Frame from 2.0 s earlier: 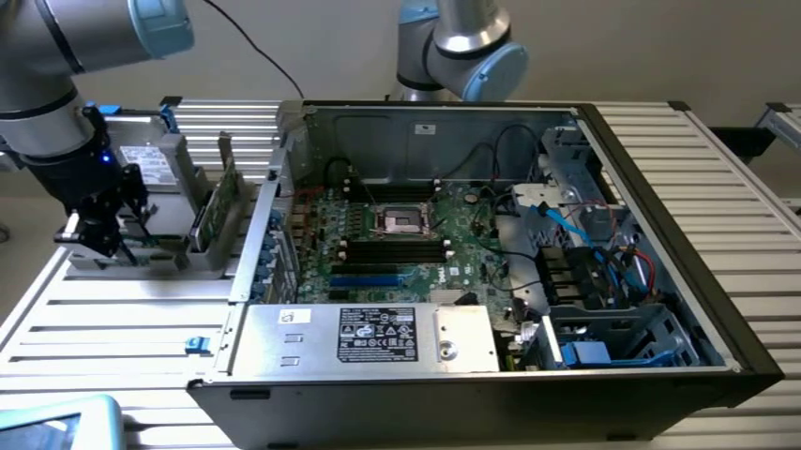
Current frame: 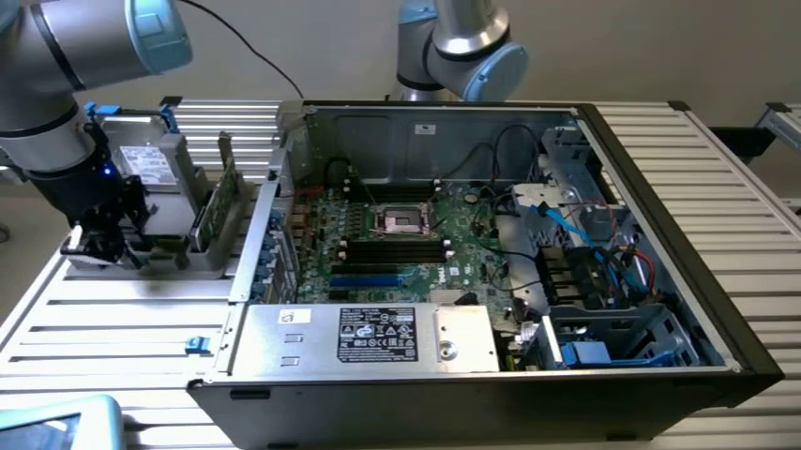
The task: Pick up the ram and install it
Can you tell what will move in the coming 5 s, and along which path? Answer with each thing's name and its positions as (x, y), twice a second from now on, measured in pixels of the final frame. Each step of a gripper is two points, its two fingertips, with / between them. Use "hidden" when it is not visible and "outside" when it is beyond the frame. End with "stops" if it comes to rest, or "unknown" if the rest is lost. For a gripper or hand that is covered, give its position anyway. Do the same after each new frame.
green RAM stick: (125, 259) (124, 258) (122, 257) (118, 252) (110, 241) (103, 230) (93, 217) (85, 204) (87, 190) (91, 177) (100, 162)
gripper: (142, 249)/(131, 268) (139, 255)/(135, 262) (137, 256)/(136, 258) (132, 248)/(131, 250) (125, 238)/(124, 240) (117, 226)/(116, 228) (109, 214)/(107, 215) (102, 200)/(100, 202) (102, 186)/(101, 187) (109, 172)/(108, 174) (119, 157)/(117, 159)

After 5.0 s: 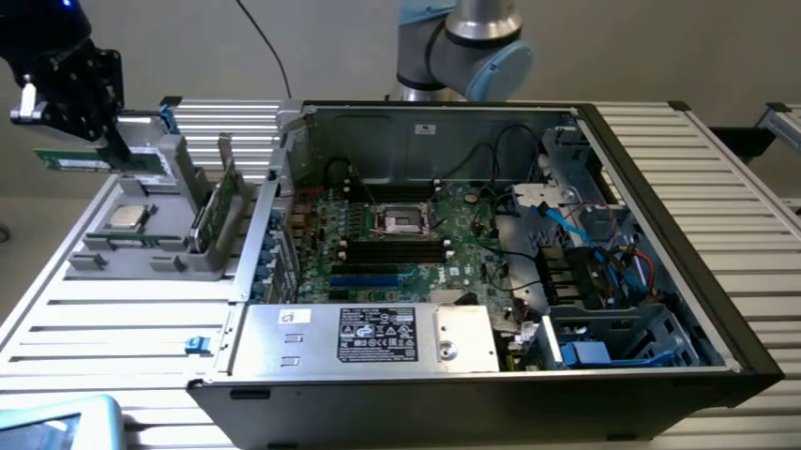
green RAM stick: (100, 162) (115, 153) (134, 146) (154, 143) (175, 139) (196, 136) (220, 134) (243, 134) (264, 134) (285, 134) (307, 134)
gripper: (119, 157)/(117, 159) (134, 146)/(133, 148) (153, 140)/(152, 142) (174, 137)/(173, 138) (195, 133)/(194, 135) (216, 130)/(215, 131) (238, 129)/(238, 130) (261, 129)/(260, 130) (283, 128)/(282, 130) (305, 128)/(304, 130) (327, 128)/(326, 130)

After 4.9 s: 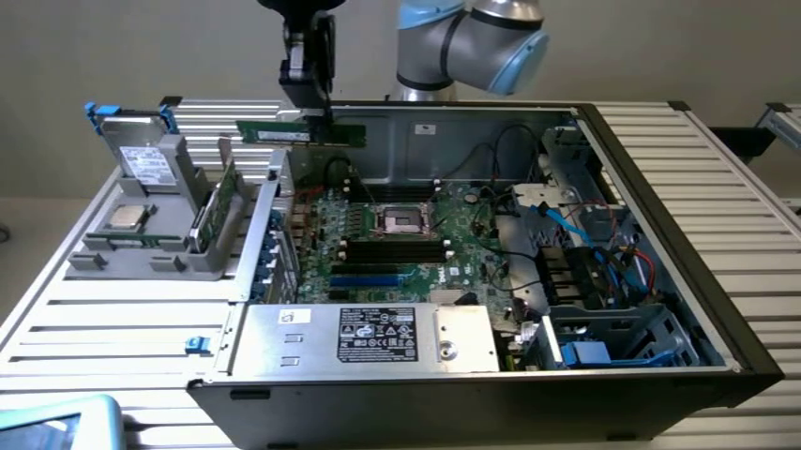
green RAM stick: (302, 134) (328, 134) (349, 133) (370, 132) (377, 132) (383, 131) (389, 131) (395, 130) stops
gripper: (322, 128)/(322, 130) (344, 128)/(344, 130) (366, 128)/(366, 130) (386, 127)/(386, 129) (396, 125)/(396, 127) (402, 123)/(402, 125) (407, 123)/(407, 125) (414, 123)/(414, 124) (420, 121)/(420, 123) stops

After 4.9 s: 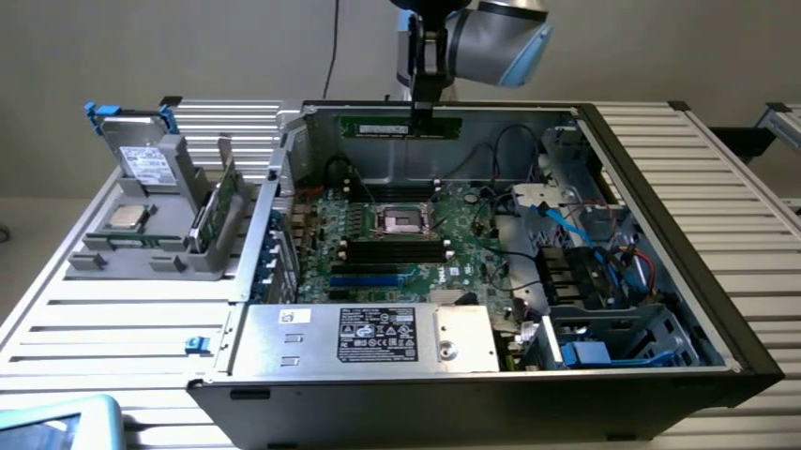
green RAM stick: (400, 127) (400, 127) (400, 129) (399, 133) (398, 139) (398, 145) (398, 151) (398, 158) (397, 165) (397, 171) (397, 178)
gripper: (420, 121)/(420, 122) (420, 121)/(420, 122) (419, 121)/(419, 123) (418, 126)/(418, 127) (417, 130)/(418, 132) (417, 136)/(418, 138) (417, 143)/(417, 144) (417, 149)/(417, 151) (416, 156)/(416, 157) (416, 163)/(416, 164) (415, 170)/(416, 172)

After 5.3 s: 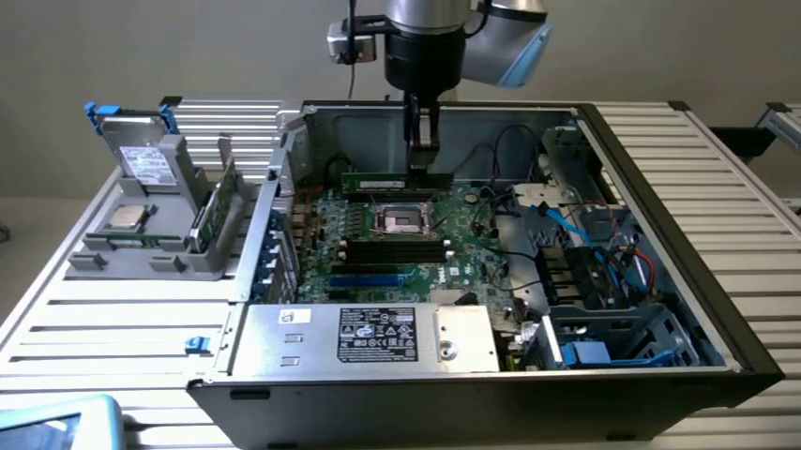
green RAM stick: (397, 183) (398, 189) (398, 194) (399, 198) (400, 202) (400, 209) (400, 215) (399, 221) (399, 224) (398, 228) (398, 231)
gripper: (415, 175)/(416, 176) (416, 181)/(416, 183) (416, 187)/(416, 188) (416, 191)/(417, 193) (417, 196)/(417, 197) (417, 201)/(417, 203) (416, 208)/(416, 210) (416, 214)/(416, 216) (416, 214)/(416, 216) (415, 218)/(415, 219) (414, 223)/(415, 224)

